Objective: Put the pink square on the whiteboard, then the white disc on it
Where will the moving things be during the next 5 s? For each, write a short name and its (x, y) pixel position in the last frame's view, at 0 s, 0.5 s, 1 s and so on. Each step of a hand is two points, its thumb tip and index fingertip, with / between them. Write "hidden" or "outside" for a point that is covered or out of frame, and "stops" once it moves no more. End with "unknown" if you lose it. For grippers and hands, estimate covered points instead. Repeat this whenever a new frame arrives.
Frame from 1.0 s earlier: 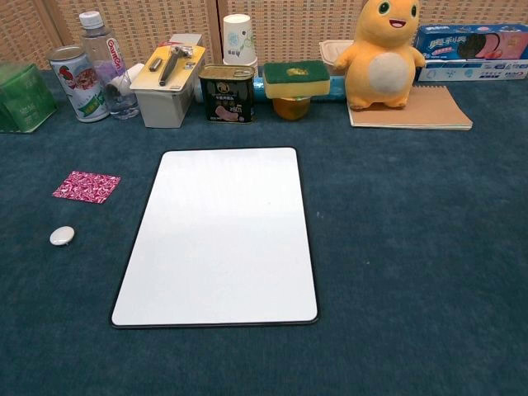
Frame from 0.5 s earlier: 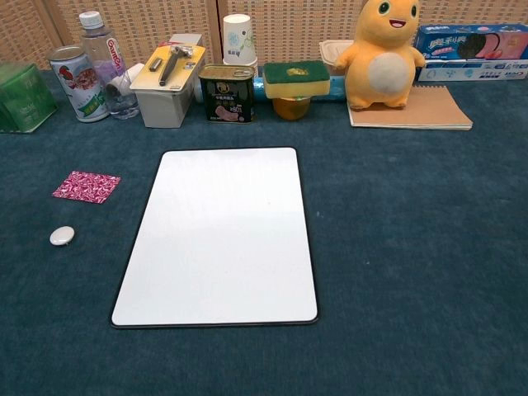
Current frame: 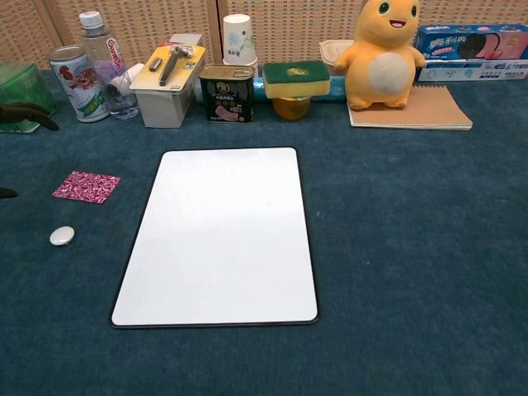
pink patterned card: (87, 187) (87, 187) (87, 187) (87, 188) (89, 182) (92, 165) (157, 153) (220, 198) (221, 208) stops
robot hand: (16, 195)/(58, 129) (49, 194)/(83, 142) (64, 199)/(93, 154) (72, 203)/(95, 167) (74, 196)/(92, 167) (74, 179)/(92, 150) (136, 167)/(159, 136) (201, 212)/(222, 181) (186, 221)/(228, 150) (111, 214)/(157, 146) (60, 240)/(94, 199)

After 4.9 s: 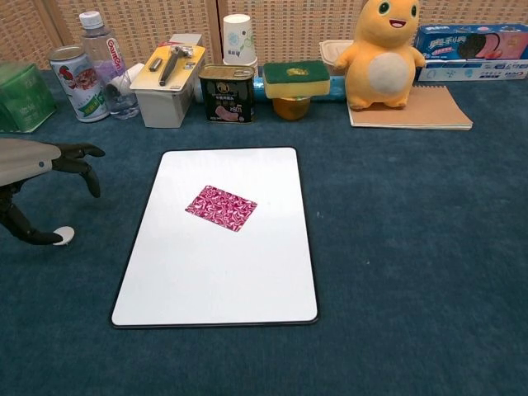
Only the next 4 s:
white disc: (62, 236) (62, 236) (62, 236) (60, 238) (66, 226) (113, 197) (184, 198) (209, 206) (212, 208)
robot hand: (62, 238)/(97, 196) (51, 247)/(82, 210) (51, 254)/(76, 219) (54, 249)/(66, 228) (58, 237)/(70, 217) (105, 208)/(117, 188) (178, 209)/(186, 189) (205, 217)/(209, 197) (205, 213)/(235, 141)

